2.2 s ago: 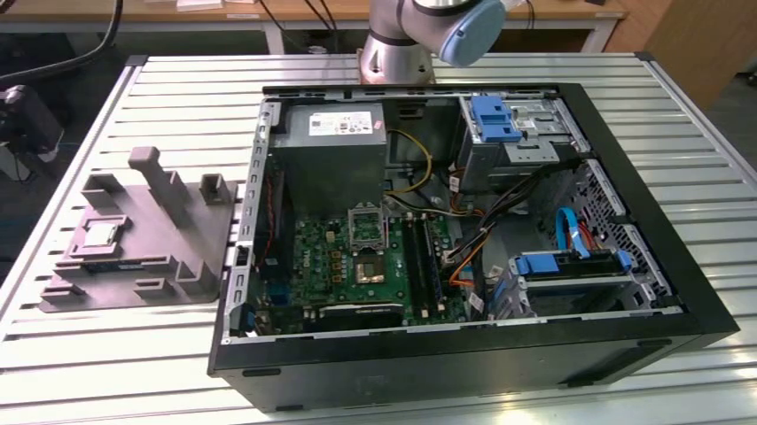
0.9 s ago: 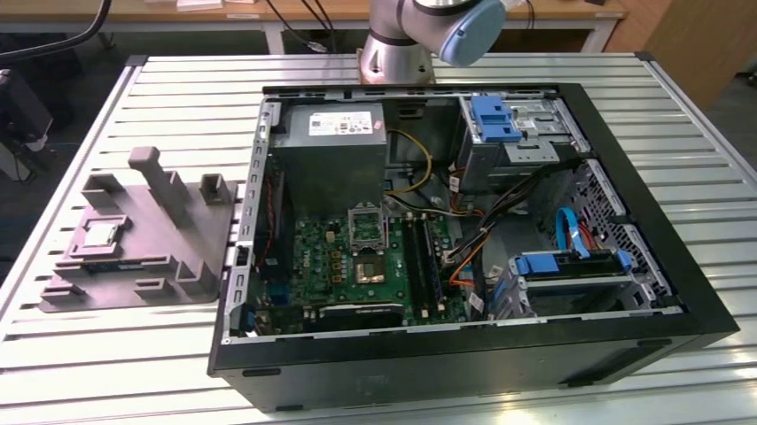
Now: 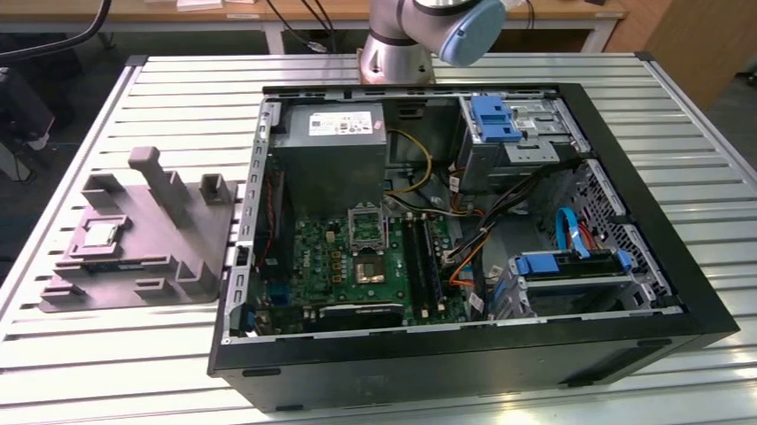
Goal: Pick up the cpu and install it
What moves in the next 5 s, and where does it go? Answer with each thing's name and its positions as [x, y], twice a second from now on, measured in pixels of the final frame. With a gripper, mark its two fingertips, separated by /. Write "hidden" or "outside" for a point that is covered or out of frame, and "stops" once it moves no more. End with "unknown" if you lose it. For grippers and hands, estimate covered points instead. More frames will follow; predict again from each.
gripper: [52, 172]/outside [55, 170]/outside [53, 171]/outside [48, 175]/outside [45, 176]/outside [46, 175]/outside [50, 174]/outside [50, 174]/outside [50, 176]/outside [54, 176]/outside [60, 179]/[1, 184]

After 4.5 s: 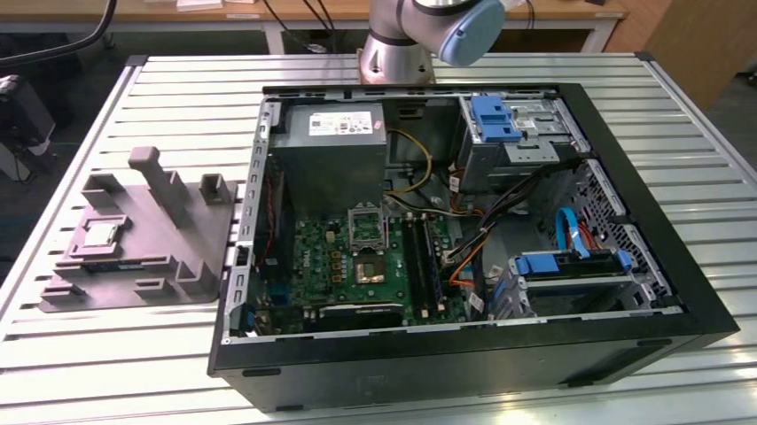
gripper: [54, 176]/outside [60, 179]/[1, 184] [64, 183]/[7, 189] [64, 183]/[7, 189] [69, 186]/[12, 191] [73, 189]/[17, 196] [77, 192]/[21, 200] [81, 198]/[27, 204] [86, 202]/[33, 208] [89, 206]/[37, 211] [93, 209]/[41, 214]

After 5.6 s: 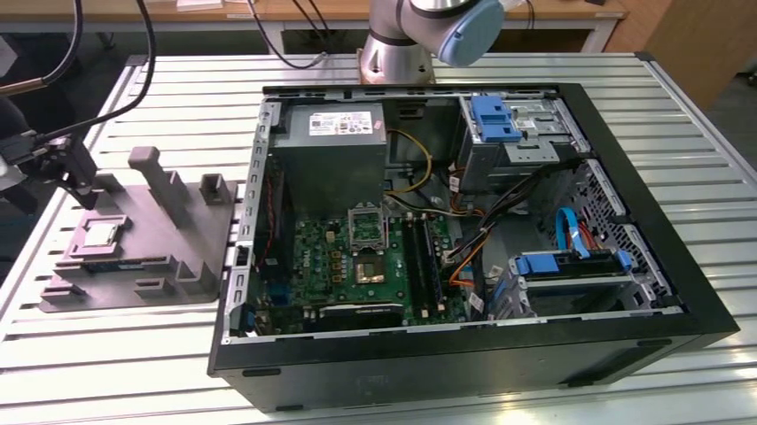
gripper: [95, 211]/[44, 216] [97, 213]/[46, 218] [101, 217]/[51, 222] [105, 218]/[55, 223] [109, 220]/[60, 225] [113, 223]/[65, 228] [116, 226]/[69, 232] [118, 229]/[71, 234] [120, 230]/[73, 235] [122, 232]/[76, 237] [124, 235]/[78, 240]

